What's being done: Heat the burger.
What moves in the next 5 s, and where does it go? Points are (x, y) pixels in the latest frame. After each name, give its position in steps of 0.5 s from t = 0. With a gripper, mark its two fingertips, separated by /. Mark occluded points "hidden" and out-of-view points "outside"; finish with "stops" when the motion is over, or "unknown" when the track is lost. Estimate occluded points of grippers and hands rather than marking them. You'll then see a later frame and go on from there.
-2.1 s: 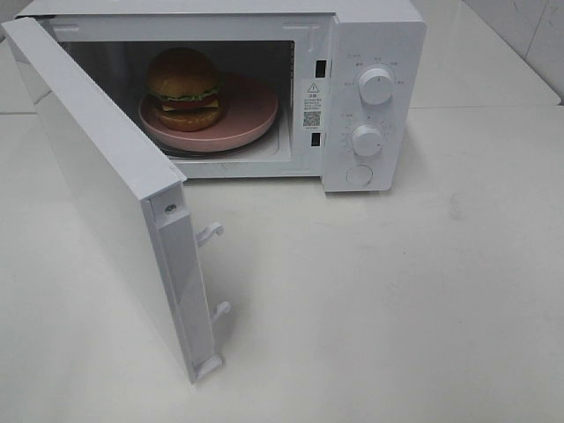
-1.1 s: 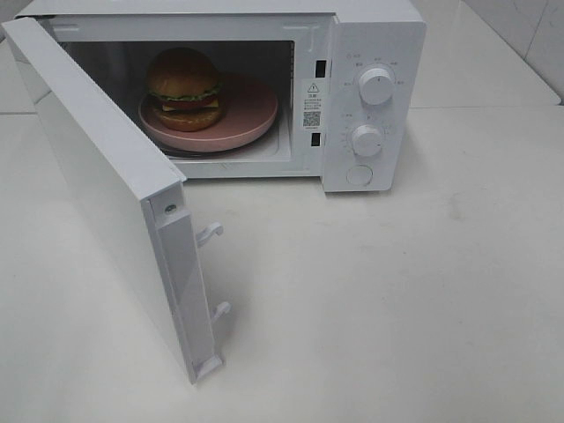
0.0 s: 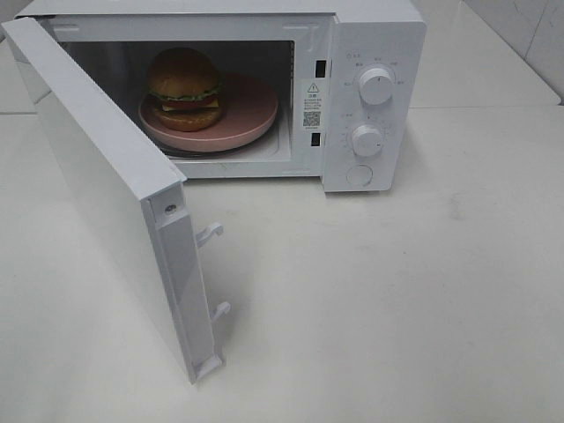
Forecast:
white microwave door: (119, 192) (119, 192) (119, 192) (119, 192) (119, 192) (137, 179) (167, 144) (176, 123) (178, 110) (178, 108) (179, 105)
left gripper: outside outside outside outside outside (5, 132)/(89, 146) (67, 151)/(141, 160) (124, 124)/(194, 128) (172, 89)/(240, 89) (202, 81)/(270, 80) (228, 80)/(295, 79)

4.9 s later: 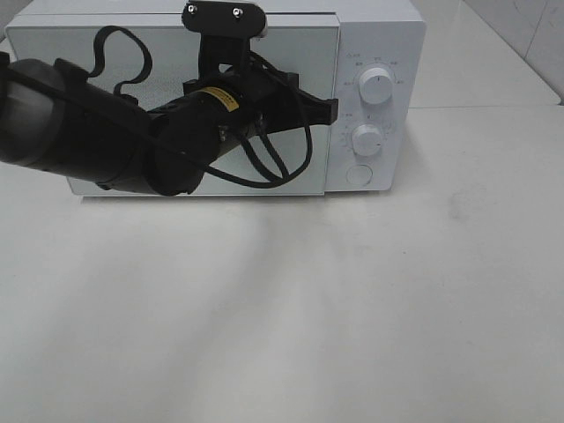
left gripper: (227, 80)/(294, 79) (232, 77)/(299, 76) (232, 100)/(300, 107) (229, 140)/(301, 157) (221, 226)/(309, 255) (159, 245)/(245, 277) (67, 234)/(154, 249) outside outside outside outside

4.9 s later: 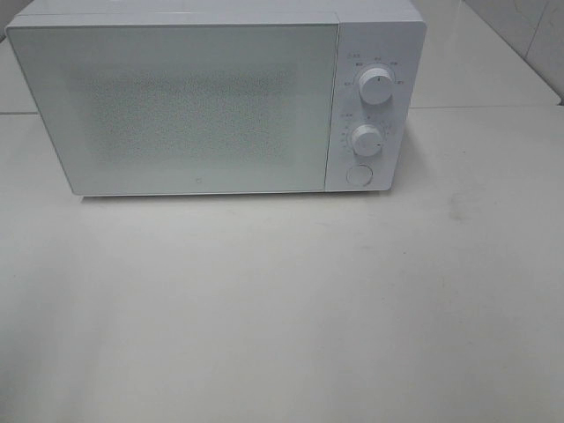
right gripper: outside outside outside outside outside outside outside outside outside (545, 124)/(562, 116) (516, 115)/(562, 108)

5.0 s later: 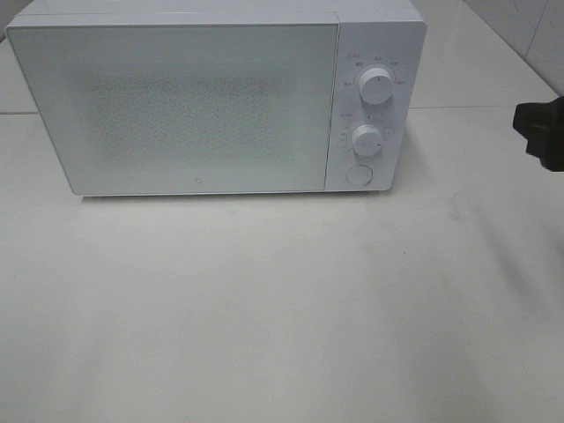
right gripper: (516, 115)/(562, 108) (481, 149)/(547, 142) (445, 170)/(519, 164) (415, 173)/(489, 170) (374, 163)/(447, 161) (353, 147)/(422, 146) (342, 139)/(408, 138) (334, 135)/(398, 135) (339, 141)/(394, 141) (350, 139)/(382, 140) (351, 136)/(381, 143)

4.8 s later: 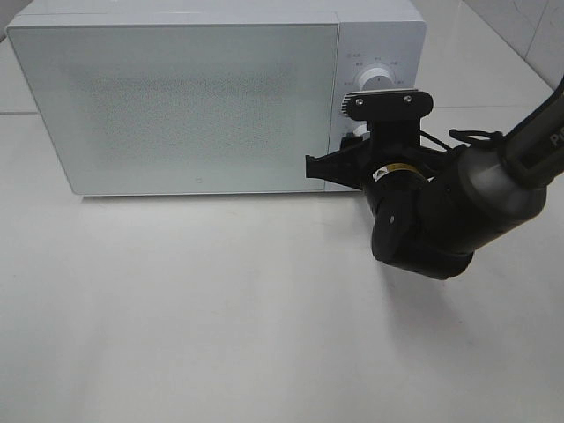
right gripper: (350, 139)/(382, 140) (353, 132)/(379, 146) (359, 126)/(373, 153) (365, 124)/(364, 155) (367, 123)/(361, 155) (367, 123)/(362, 157) (369, 119)/(364, 164) (371, 114)/(367, 172) (353, 167)/(375, 203) (337, 217)/(387, 224) (360, 209)/(417, 200)

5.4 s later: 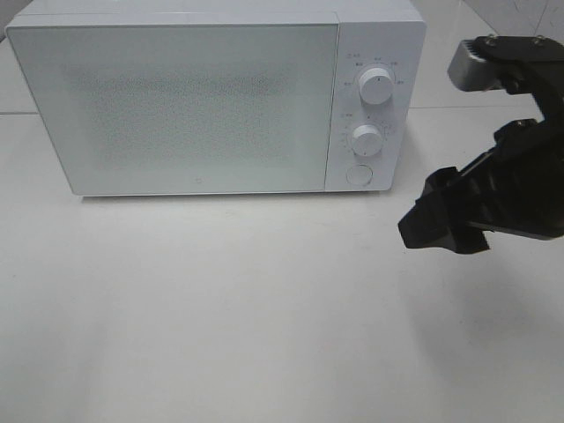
right gripper: (403, 236)/(471, 225) (517, 256)/(562, 251) outside outside outside outside outside outside outside outside (482, 126)/(553, 120)

